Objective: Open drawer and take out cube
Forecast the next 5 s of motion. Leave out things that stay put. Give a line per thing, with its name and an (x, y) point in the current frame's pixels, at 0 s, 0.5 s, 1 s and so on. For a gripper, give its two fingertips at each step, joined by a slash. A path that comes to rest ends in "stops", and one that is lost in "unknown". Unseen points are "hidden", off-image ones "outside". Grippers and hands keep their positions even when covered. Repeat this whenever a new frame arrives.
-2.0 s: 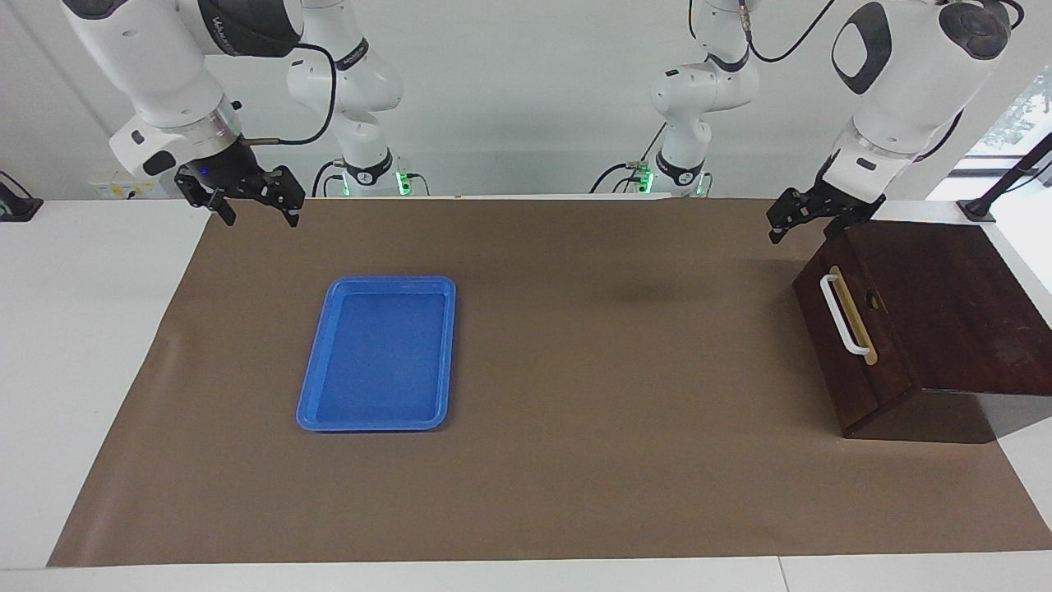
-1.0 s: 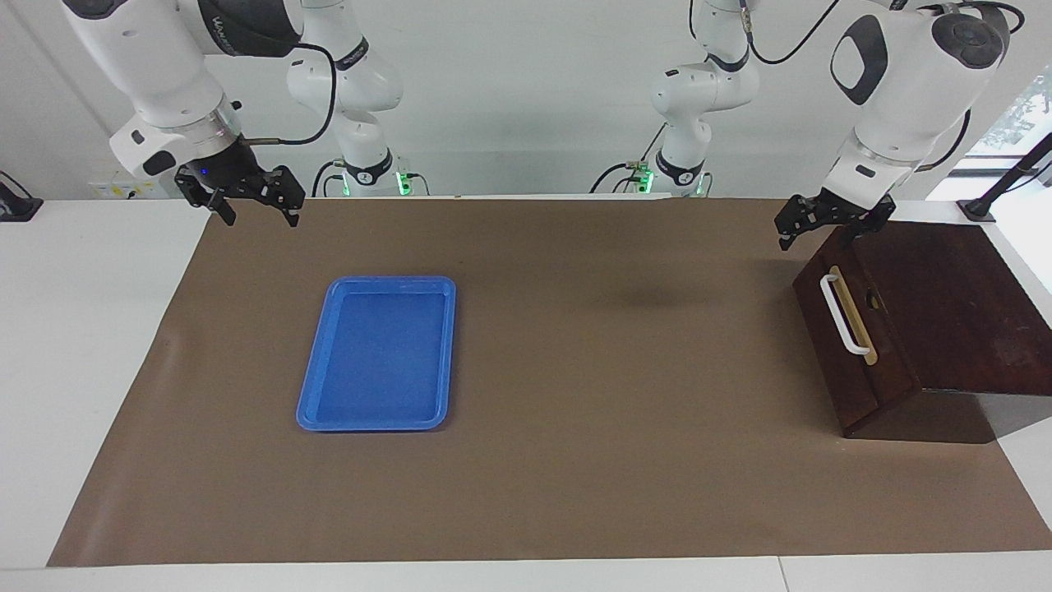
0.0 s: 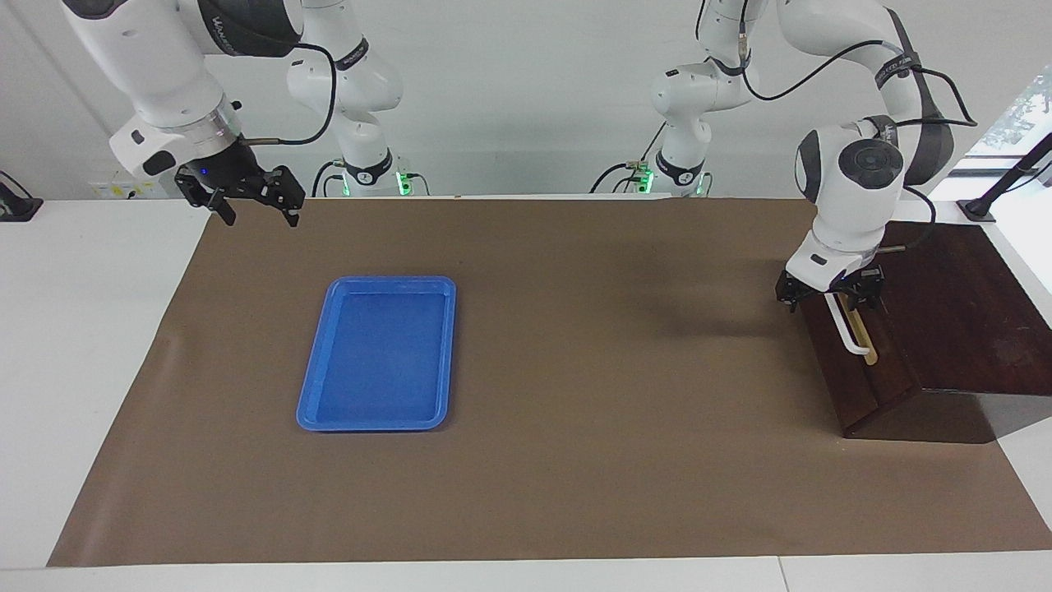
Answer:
wooden drawer with white handle: (914, 322) (914, 322) (914, 322) (914, 322) (914, 322) (914, 322) (893, 322) (873, 322) (861, 322) (857, 321) (845, 321)
yellow cube: hidden hidden hidden hidden hidden hidden (856, 309) (845, 308) (833, 307) (830, 307) (817, 307)
robot's left gripper: (795, 309)/(849, 306) (795, 317)/(848, 315) (793, 319)/(847, 317) (792, 324)/(844, 323) (792, 325)/(845, 324) (789, 325)/(841, 325) (773, 326)/(825, 328) (743, 324)/(795, 326) (735, 322)/(785, 324) (729, 320)/(780, 322) (720, 319)/(771, 321)

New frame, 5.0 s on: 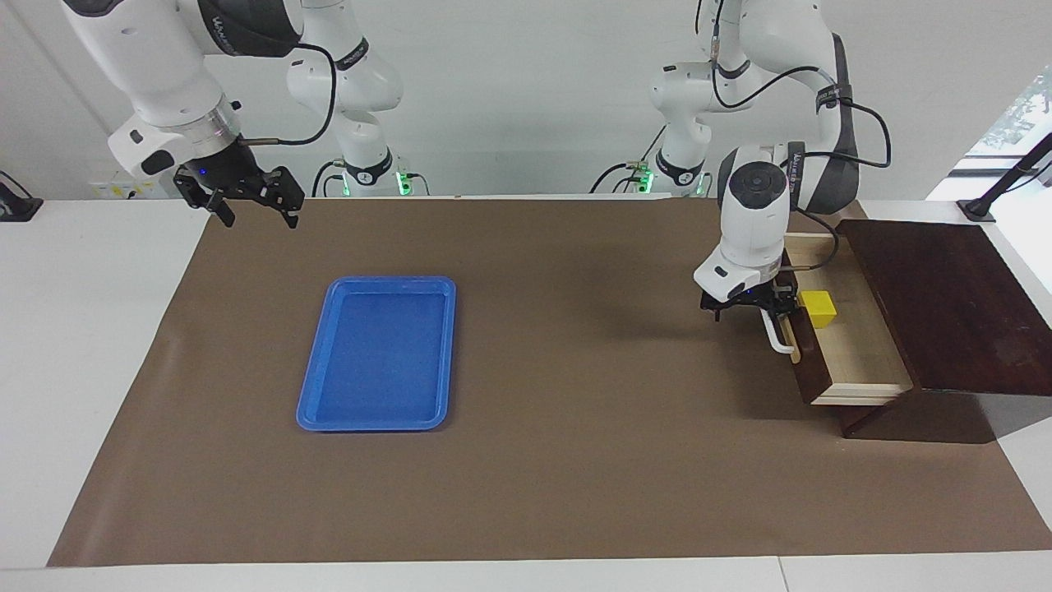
yellow cube: (817, 307) (817, 307) (817, 307) (817, 307) (817, 307) (817, 307) (817, 307) (817, 307) (816, 306) (823, 299) (798, 284)
robot's left gripper: (720, 319)/(771, 321) (722, 317)/(774, 319) (735, 306)/(791, 304) (808, 295)/(857, 280) (840, 315)/(859, 281) (837, 317)/(831, 277) (845, 321)/(827, 280) (835, 324)/(818, 283) (829, 324)/(815, 294) (831, 320)/(821, 296) (809, 299)/(800, 272)
robot's right gripper: (233, 222)/(292, 223) (230, 222)/(288, 224) (229, 222)/(287, 224) (229, 222)/(287, 224) (220, 222)/(279, 223) (220, 222)/(279, 223) (241, 228)/(296, 233) (335, 236)/(375, 255) (402, 252)/(429, 283) (414, 250)/(438, 283) (416, 250)/(439, 284)

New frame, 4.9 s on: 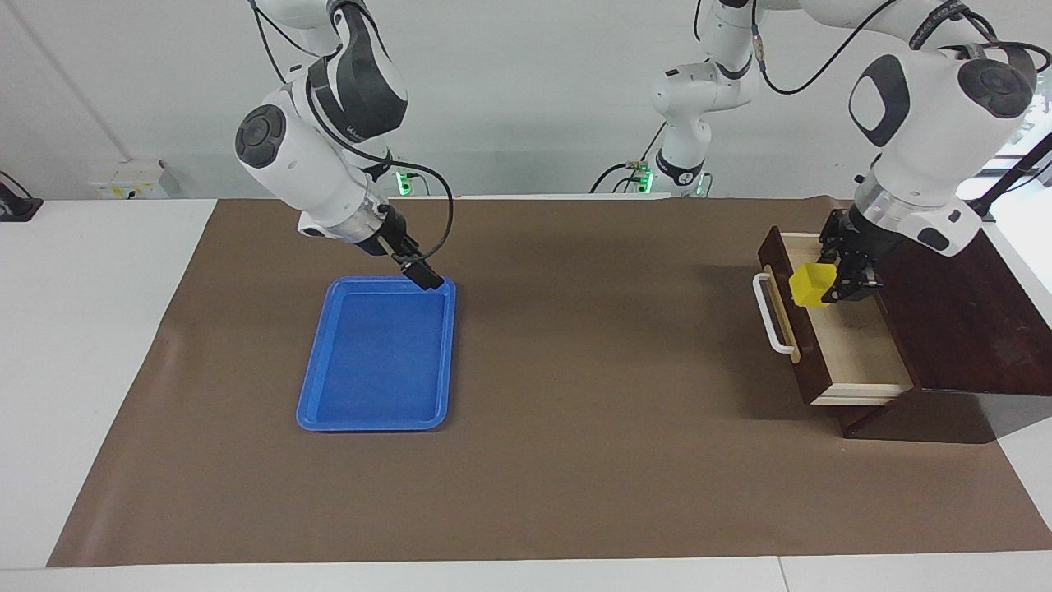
yellow cube: (812, 285) (705, 282) (656, 280) (646, 284) stops
robot's left gripper: (824, 299)/(815, 272) (717, 299)/(709, 273) (669, 294)/(662, 269) (662, 298)/(656, 273) (655, 304)/(650, 279) stops
robot's right gripper: (415, 250)/(438, 284) (446, 258)/(461, 295) (513, 263)/(524, 301) (576, 266)/(583, 305) (604, 268)/(610, 311) (615, 264)/(622, 306) (618, 265)/(626, 305) (620, 272)/(628, 313) (623, 272)/(631, 313) (636, 268)/(644, 308) (635, 270)/(642, 311)

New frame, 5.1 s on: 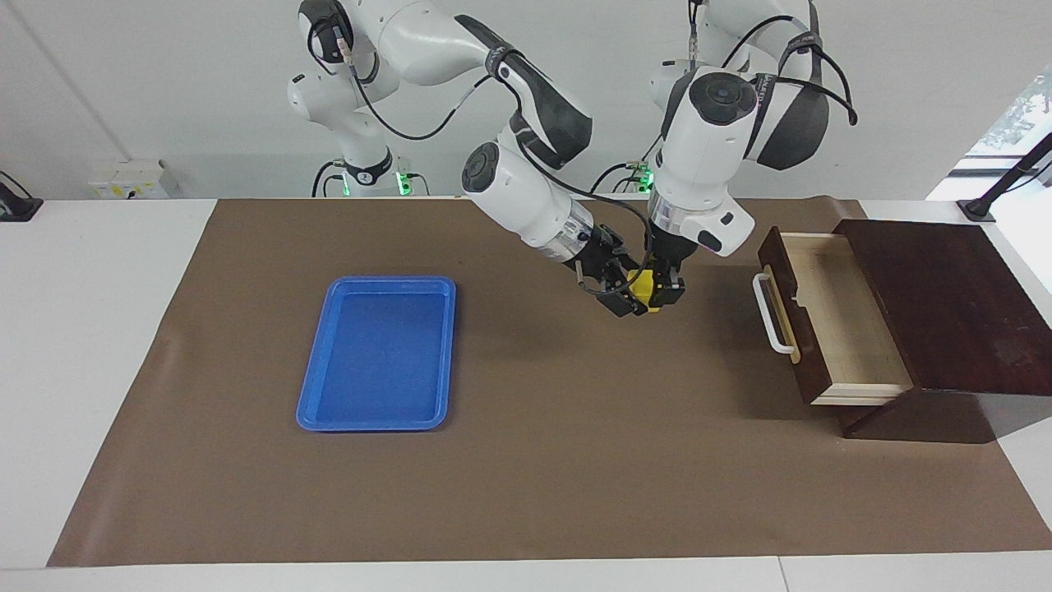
wooden drawer with white handle: (845, 321) (845, 321) (845, 321) (845, 321) (845, 321) (845, 321) (845, 321) (845, 321) (853, 319) (881, 321) (910, 322)
yellow cube: (643, 289) (641, 288) (641, 288) (641, 288) (635, 294) (573, 319) (456, 352) (405, 339) (383, 334) stops
robot's left gripper: (656, 305)/(651, 281) (655, 304)/(650, 279) (655, 304)/(650, 279) (655, 305)/(649, 279) (662, 312)/(652, 268) (688, 319)/(675, 275) (730, 322)/(719, 279) (779, 328)/(769, 287) (793, 326)/(783, 287) (844, 323)/(832, 285) (861, 320)/(848, 283)
robot's right gripper: (635, 271)/(642, 311) (638, 283)/(641, 308) (638, 283)/(641, 308) (637, 283)/(641, 308) (636, 284)/(640, 308) (573, 318)/(572, 346) (452, 345)/(450, 374) (404, 332)/(405, 358) (384, 330)/(385, 352) stops

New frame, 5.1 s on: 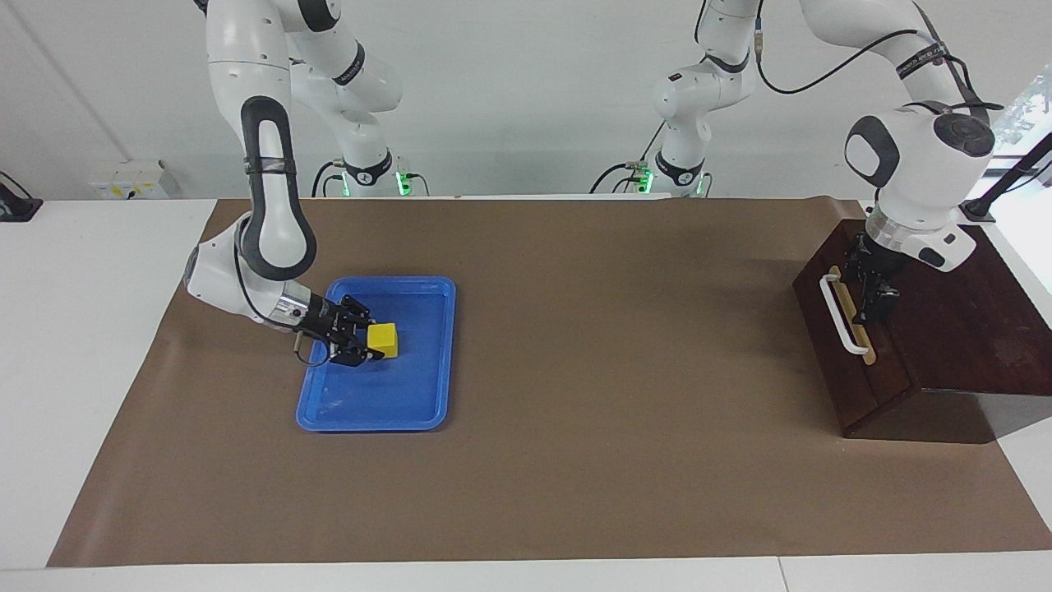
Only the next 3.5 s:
robot's left gripper: (861, 320)/(848, 283) (868, 314)/(860, 276) (855, 298)/(866, 262) (824, 268)/(861, 248) (788, 238)/(836, 229) (767, 234)/(816, 227) (773, 224)/(823, 217) (771, 222)/(821, 214)
robot's right gripper: (383, 330)/(381, 359) (382, 321)/(377, 361) (356, 270)/(364, 309) (292, 234)/(330, 253) (230, 215)/(292, 209) (232, 215)/(292, 206) (223, 217)/(284, 209) (224, 217)/(284, 213)

